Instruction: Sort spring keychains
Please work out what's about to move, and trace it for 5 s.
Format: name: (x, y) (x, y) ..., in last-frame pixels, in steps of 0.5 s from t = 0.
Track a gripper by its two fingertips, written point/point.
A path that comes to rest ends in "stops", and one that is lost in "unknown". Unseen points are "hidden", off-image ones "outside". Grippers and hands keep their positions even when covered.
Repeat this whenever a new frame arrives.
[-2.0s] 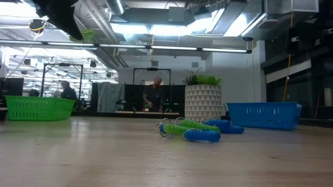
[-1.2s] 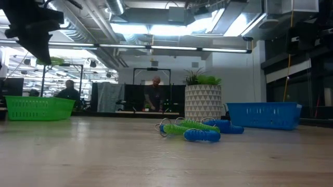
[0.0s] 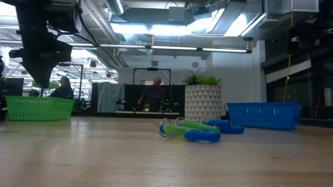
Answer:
blue spring keychain: (172, 128) (172, 128) (172, 128) (172, 128) (172, 128) (172, 128) (172, 128) (172, 128) (169, 127) (163, 124) (172, 104)
robot's left gripper: (43, 88)/(45, 89) (54, 88)/(60, 88) (111, 57)/(114, 50) (155, 33)/(155, 20) (169, 28)/(166, 14) (164, 59)/(160, 54) (183, 95)/(181, 94) (172, 122)/(171, 124) (162, 123)/(163, 127) (162, 126)/(162, 126) (178, 99)/(178, 99)

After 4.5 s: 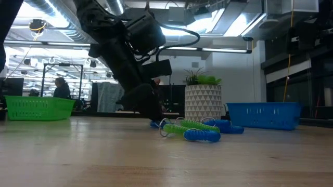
blue spring keychain: (163, 124) (172, 104) (180, 84) (185, 73) (183, 75) (173, 79) (165, 76) (169, 66) (171, 61) (174, 58) (177, 59)
robot's left gripper: (162, 126)/(162, 126) (178, 99)/(178, 99) (188, 70)/(188, 70) (183, 73)/(183, 73) (182, 72)/(182, 72) (174, 74)/(174, 74) (166, 69)/(166, 70) (170, 59)/(170, 59) (171, 53)/(171, 53) (172, 50)/(173, 51) (170, 53)/(172, 55)
robot's right gripper: outside/(300, 24) outside/(300, 24) outside/(300, 24) outside/(298, 14) (293, 0)/(275, 22) (263, 35)/(259, 53) (234, 27)/(234, 45) (192, 55)/(197, 67) (181, 48)/(186, 62) (171, 50)/(175, 60) (176, 60)/(176, 61)

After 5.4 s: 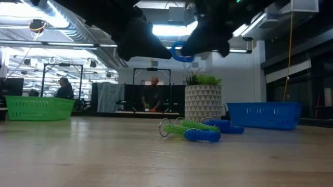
blue spring keychain: (183, 51) (209, 44) (236, 37) (245, 52) (255, 67) (262, 78) hidden hidden hidden hidden hidden
robot's left gripper: (166, 50)/(170, 56) (164, 45)/(169, 51) (165, 53)/(169, 56) (165, 53)/(169, 56) (165, 55)/(168, 59) (165, 55)/(168, 59) (170, 60)/(173, 63) (165, 66)/(166, 68) (169, 70)/(169, 69) (170, 75)/(172, 72) (175, 99)/(178, 101)
robot's right gripper: (182, 49)/(182, 51) (218, 29)/(219, 29) (234, 36)/(235, 36) (251, 57)/(252, 57) (258, 73)/(260, 72) (257, 74)/(262, 73) (245, 72)/(255, 71) (213, 57)/(220, 59) (211, 55)/(212, 59) (226, 55)/(218, 59) (225, 67)/(217, 72)

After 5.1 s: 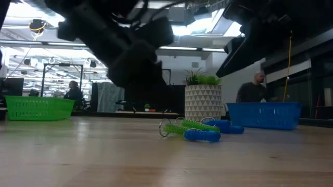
green spring keychain: (180, 130) (175, 132) (173, 133) (161, 111) (134, 58) (109, 21) (99, 35) (89, 50) (79, 61) (58, 72) hidden
green spring keychain: (200, 127) (208, 128) stops
robot's left gripper: (178, 108)/(180, 110) (186, 128)/(185, 135) (183, 136)/(181, 139) (168, 129)/(167, 129) (146, 47)/(146, 47) (118, 22)/(118, 22) (100, 42)/(101, 43) (93, 47)/(93, 48) (87, 57)/(87, 58) (65, 69)/(66, 70) (47, 75)/(48, 76)
robot's right gripper: (225, 67)/(217, 72) (224, 67)/(217, 72) (224, 66)/(217, 72) (223, 67)/(216, 72) (223, 67)/(217, 72) (223, 67)/(216, 72) (222, 67)/(216, 72) (220, 67)/(215, 72) (220, 67)/(215, 72) (217, 68)/(213, 71) (214, 70)/(211, 72)

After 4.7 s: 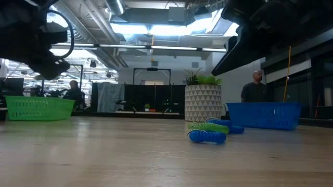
blue spring keychain: (228, 129) (228, 129) (228, 129) (228, 129) (228, 129) (228, 129) (228, 129) (228, 129) (227, 128) (220, 120) (197, 84)
blue spring keychain: (219, 124) (219, 124) (219, 124) (219, 124) (219, 124) (219, 124) (219, 124) (218, 124) (217, 123) (216, 124) (210, 125)
green spring keychain: (200, 126) (200, 126) (200, 126) (200, 126) (200, 126) (200, 126) (200, 126) (199, 126) (198, 126) (194, 125) (183, 125)
robot's left gripper: (51, 74)/(52, 75) (48, 75)/(51, 77) (49, 75)/(56, 79) (64, 78)/(70, 81) (109, 72)/(112, 74) (131, 64)/(133, 63) (130, 66)/(132, 64) stops
robot's right gripper: (217, 68)/(213, 71) (213, 70)/(210, 73) (214, 70)/(211, 73) (212, 66)/(209, 71) (221, 79)/(221, 85) (231, 91)/(235, 96) (235, 118)/(239, 121) (228, 128)/(233, 129) (223, 129)/(225, 126) (223, 128)/(223, 128) (196, 82)/(196, 81)

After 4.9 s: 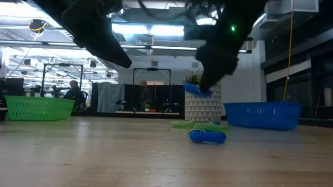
blue spring keychain: (197, 90) (196, 59) (195, 28) (198, 8) (217, 32) (227, 51) (233, 53) (225, 60) (230, 69) (251, 84) (257, 93)
robot's right gripper: (201, 91)/(201, 91) (187, 30)/(188, 30) (192, 0)/(193, 0) (196, 3)/(197, 3) (219, 32)/(220, 31) (229, 50)/(230, 49) (236, 55)/(236, 55) (227, 62)/(227, 62) (231, 69)/(232, 70) (257, 86)/(257, 86) (257, 87)/(259, 86)

